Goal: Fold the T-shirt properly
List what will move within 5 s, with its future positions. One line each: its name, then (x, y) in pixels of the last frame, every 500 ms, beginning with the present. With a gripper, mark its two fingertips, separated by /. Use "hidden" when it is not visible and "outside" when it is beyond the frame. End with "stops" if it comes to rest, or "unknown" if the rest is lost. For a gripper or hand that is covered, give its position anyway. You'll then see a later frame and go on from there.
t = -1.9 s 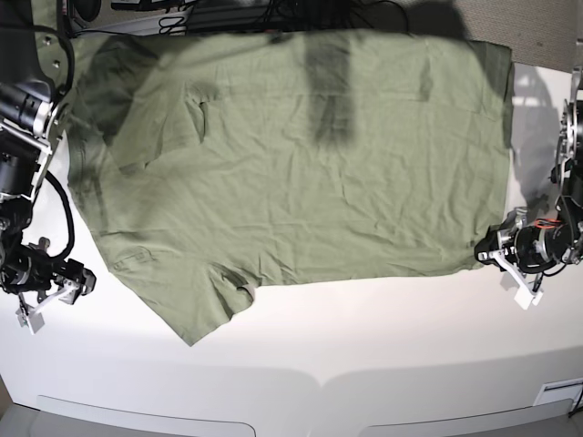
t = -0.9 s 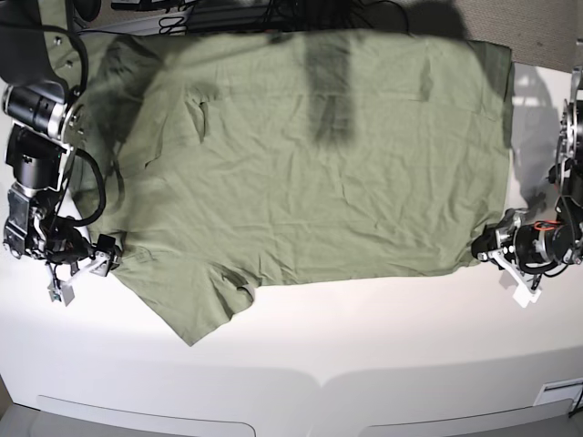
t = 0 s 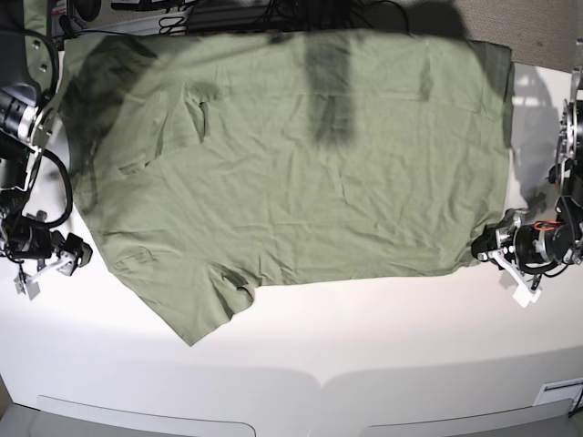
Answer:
green T-shirt: (281, 163) (281, 163) (281, 163) (281, 164) (282, 167) (282, 169) (283, 170) (284, 171) stops
robot's left gripper: (474, 251)/(473, 251) (474, 250)/(473, 250) (474, 250)/(473, 250) (474, 251)/(473, 251) (477, 276)/(476, 276) (477, 277)/(476, 277) (477, 276)/(476, 276) (477, 275)/(476, 275) (478, 275)/(476, 275) (479, 285)/(478, 285) (479, 285)/(478, 285)
robot's right gripper: (94, 268)/(72, 260) (87, 284)/(66, 275) (80, 286)/(55, 273) (79, 288)/(54, 275) (80, 285)/(54, 274) (131, 274)/(104, 265) (75, 283)/(47, 275) (120, 256)/(90, 251) (134, 266)/(106, 260) (137, 270)/(109, 263) (141, 259)/(115, 255)

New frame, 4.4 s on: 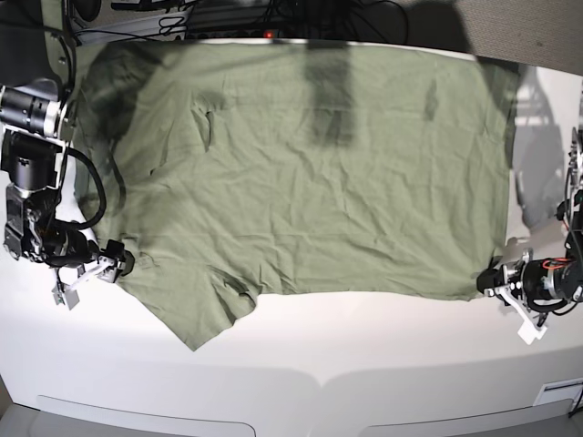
green T-shirt: (286, 175) (285, 175) (285, 176) (283, 181) (281, 183) (279, 179) (273, 165) (268, 151) (264, 142) (263, 137) (266, 122)
robot's left gripper: (480, 285)/(478, 285) (479, 285)/(478, 285) (479, 285)/(478, 285) (481, 297)/(480, 297) (471, 282)/(470, 282) (482, 272)/(481, 272) (486, 256)/(485, 256) (491, 224)/(490, 224) (484, 212)/(483, 211) (478, 173)/(477, 171) (513, 146)/(512, 145)
robot's right gripper: (136, 272)/(109, 266) (140, 262)/(114, 257) (128, 251)/(126, 251) (111, 265)/(110, 264) (108, 277)/(107, 277) (111, 261)/(109, 262) (103, 247)/(102, 248) (78, 237)/(76, 238) (64, 221)/(63, 222) (78, 193)/(76, 194) (74, 172)/(72, 173)

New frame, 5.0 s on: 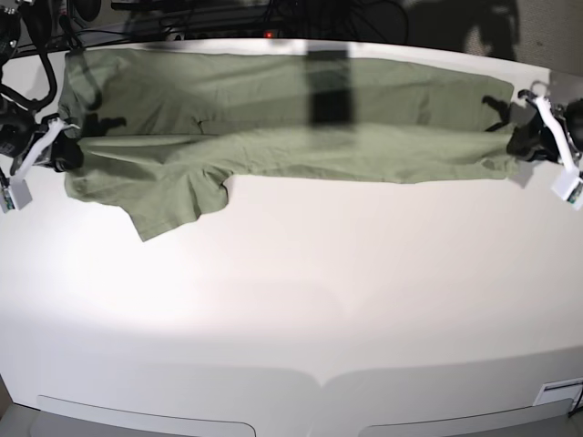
green T-shirt: (266, 122) (266, 117) (266, 116) (267, 117) (268, 124) (269, 130) (274, 181) (276, 198) stops
robot's left gripper: (513, 146)/(512, 145) (499, 132)/(497, 131) (511, 126)/(507, 124) (514, 150)/(499, 140) (476, 136)/(459, 130) (466, 128)/(454, 127) (463, 162)/(453, 164) (465, 184)/(454, 186) (466, 191)/(455, 194) stops
robot's right gripper: (74, 172)/(72, 173) (73, 126)/(72, 127) (83, 110)/(70, 116) (81, 143)/(68, 149) (131, 131)/(118, 139) (144, 142)/(132, 147) (150, 192)/(138, 196) (147, 214)/(136, 217) (136, 279)/(122, 280) (150, 317)/(122, 316) (158, 281)/(132, 276)

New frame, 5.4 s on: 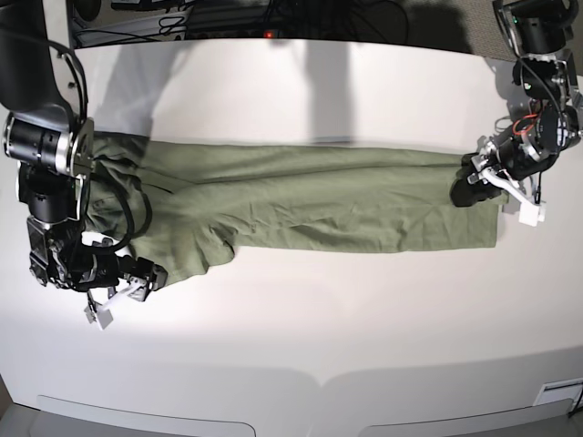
green T-shirt: (276, 200) (276, 200) (277, 200) (279, 199) (282, 197) (285, 196) (287, 197) (290, 198) stops
robot's left gripper: (466, 192)/(455, 195) (466, 192)/(454, 195) (466, 191)/(454, 195) (466, 191)/(454, 194) (466, 192)/(455, 195) (466, 192)/(455, 195) (466, 192)/(455, 195) (476, 210)/(464, 211) (515, 261)/(501, 260) (518, 269)/(491, 268) (526, 261)/(499, 258)
robot's right gripper: (173, 273)/(149, 268) (162, 264)/(162, 263) (158, 286)/(157, 286) (152, 263)/(152, 263) (129, 224)/(128, 224) (109, 191)/(108, 191) (110, 198)/(99, 199) (164, 241)/(156, 241) (117, 319)/(110, 316) (109, 332)/(94, 331) (186, 279)/(163, 294)

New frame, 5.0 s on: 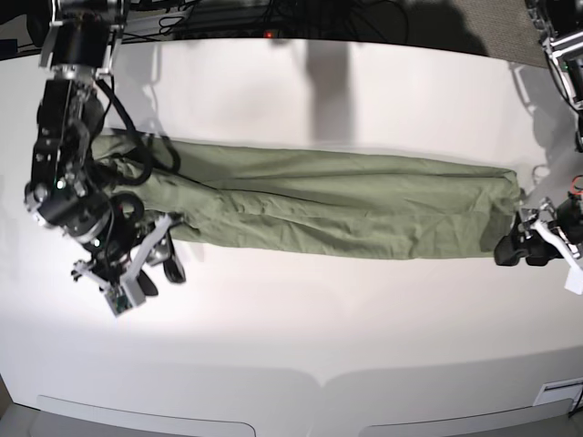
green T-shirt: (292, 199) (292, 199) (292, 199) (292, 199) (291, 198) (291, 198) (289, 196) (287, 198) (285, 200) (265, 201) (246, 199)
robot's left gripper: (526, 261)/(499, 258) (554, 244)/(527, 245) (508, 216)/(487, 224) (476, 207)/(458, 215) (494, 202)/(478, 211) (486, 195)/(470, 202) (484, 183)/(483, 184) (481, 206)/(479, 206) (485, 230)/(483, 229) (414, 238)/(412, 238) (324, 241)/(322, 240)
robot's right gripper: (186, 279)/(163, 294) (176, 188)/(151, 203) (135, 179)/(108, 191) (130, 183)/(102, 195) (130, 183)/(102, 195) (131, 182)/(103, 195) (131, 182)/(103, 195) (131, 181)/(103, 194) (131, 181)/(103, 194) (130, 186)/(103, 199) (131, 187)/(103, 199)

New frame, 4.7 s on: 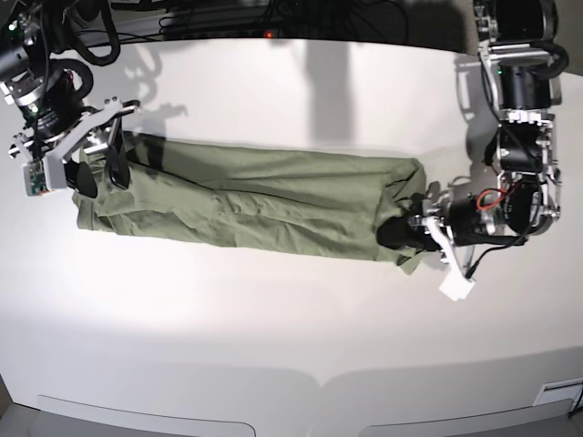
green T-shirt: (253, 199) (241, 199) (239, 199) (236, 199) (236, 199) (236, 199) (236, 199) (240, 205) (244, 213) (254, 219) (291, 227)
robot's left gripper: (381, 238)/(379, 237) (316, 230)/(314, 230) (278, 244)/(263, 242) (288, 235)/(269, 227) (280, 299)/(255, 277) (271, 283)/(246, 260) (331, 219)/(306, 200) (348, 212)/(323, 195) (349, 221)/(324, 203) (358, 210)/(335, 193) (361, 218)/(338, 201)
robot's right gripper: (131, 187)/(103, 199) (131, 187)/(103, 199) (131, 187)/(103, 199) (98, 206)/(70, 211) (93, 208)/(61, 208) (76, 189)/(50, 183) (98, 186)/(77, 178) (116, 193)/(98, 184) (114, 202)/(113, 201) (135, 242)/(134, 241) (238, 292)/(237, 292)

